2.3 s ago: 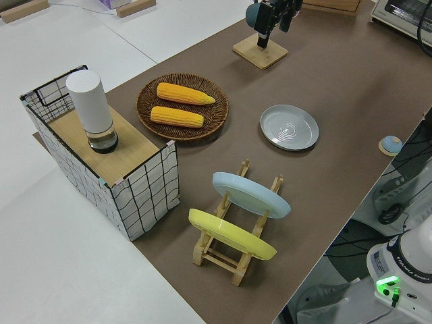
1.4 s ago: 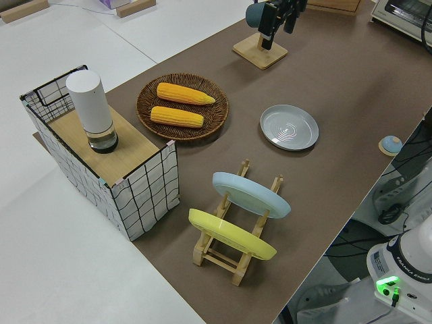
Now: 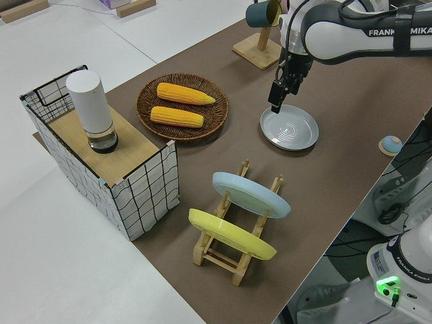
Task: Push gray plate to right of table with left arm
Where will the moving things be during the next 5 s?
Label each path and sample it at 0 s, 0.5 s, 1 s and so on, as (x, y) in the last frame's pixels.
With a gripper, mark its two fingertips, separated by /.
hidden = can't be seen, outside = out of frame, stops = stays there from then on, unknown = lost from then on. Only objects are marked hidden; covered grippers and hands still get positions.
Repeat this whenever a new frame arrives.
gray plate: (290, 127) (290, 127) (290, 127) (290, 127) (290, 127) (290, 127) (290, 127) (290, 127) (290, 127) (292, 125) (300, 119)
black robot gripper: (275, 112)/(294, 94) (274, 125)/(293, 106) (274, 135)/(292, 116) (272, 143)/(290, 124) (271, 150)/(289, 131) (272, 151)/(287, 135) (275, 149)/(284, 139) (277, 147)/(281, 142) (278, 147)/(281, 143) (280, 146)/(283, 141) (288, 139)/(291, 135)

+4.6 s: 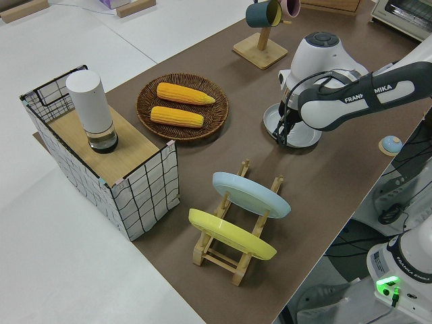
gray plate: (292, 125) (301, 118) (311, 111) (323, 103) (332, 95) (339, 88) (346, 81) (350, 77) (354, 73) (357, 70) (357, 70)
black robot gripper: (281, 145)/(283, 141) (290, 137)/(293, 133) (300, 129)/(303, 125) (313, 121)/(315, 117) (323, 113)/(326, 109) (332, 105)/(335, 101) (340, 97)/(343, 93) (345, 93)/(348, 89) (349, 90)/(352, 86) (353, 87)/(356, 83) (351, 89)/(357, 81)

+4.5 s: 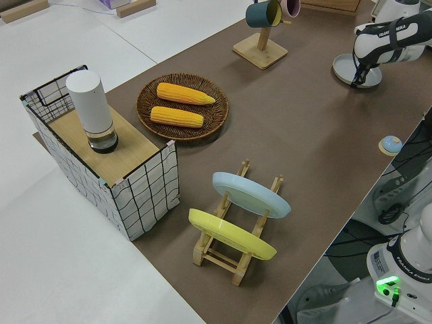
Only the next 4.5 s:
black robot gripper: (353, 87)/(356, 83) (351, 89)/(357, 81) (349, 92)/(358, 80) (344, 92)/(355, 78) (333, 89)/(345, 74) (318, 86)/(331, 70) (301, 87)/(317, 71) (289, 84)/(308, 68) (280, 77)/(303, 61) (272, 70)/(297, 54)

